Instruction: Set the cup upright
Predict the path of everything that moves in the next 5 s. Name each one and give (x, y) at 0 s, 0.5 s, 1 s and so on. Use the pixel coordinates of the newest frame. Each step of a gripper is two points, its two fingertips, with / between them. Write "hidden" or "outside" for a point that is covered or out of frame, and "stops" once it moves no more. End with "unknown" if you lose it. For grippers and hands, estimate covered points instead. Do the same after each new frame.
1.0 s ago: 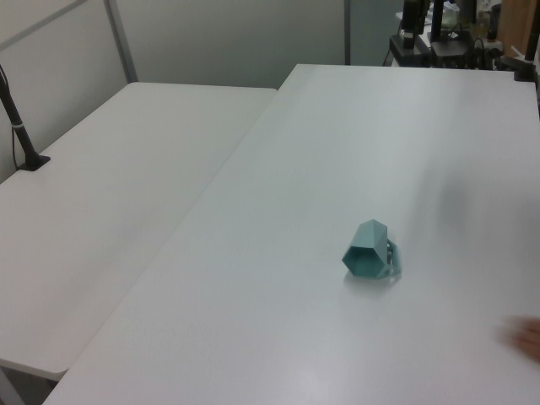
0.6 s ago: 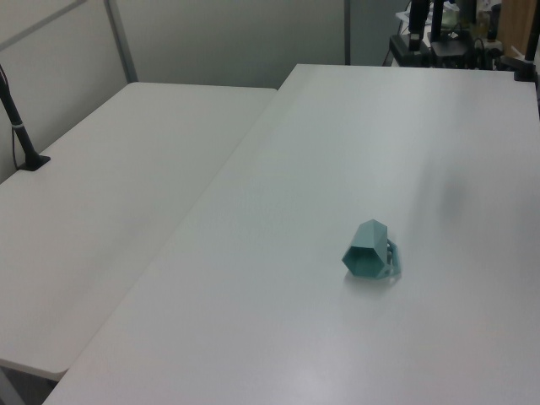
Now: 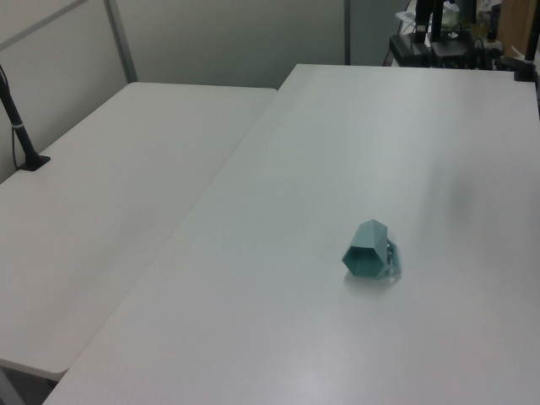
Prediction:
gripper: (423, 30)/(420, 40) (413, 41)/(411, 60) (391, 85)/(392, 114) (366, 140)/(360, 179) (366, 177)/(361, 222) (367, 207)/(363, 253) (362, 218)/(358, 262) (370, 223)/(364, 267) (372, 226)/(365, 266) (370, 232)/(368, 242) (367, 224)/(366, 230)

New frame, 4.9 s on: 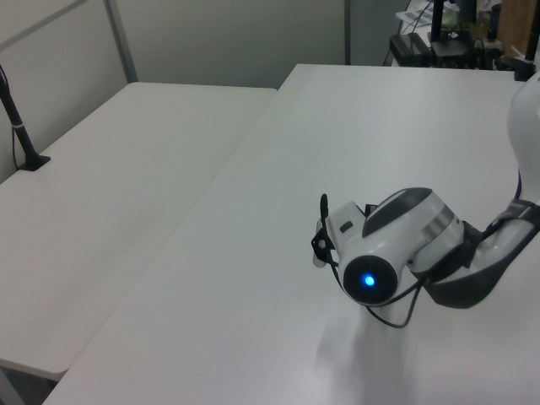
teal hexagonal cup: hidden (344, 192) (360, 162) (377, 136) (381, 133) (377, 149) (378, 159) stops
gripper: (369, 229)/(368, 235) (352, 179)/(351, 181) (359, 153)/(358, 154) (383, 120)/(383, 121) (388, 120)/(387, 120) (386, 134)/(385, 134) (386, 140)/(382, 144) (397, 123)/(381, 138) (407, 58)/(395, 71) (413, 44)/(404, 57) unknown

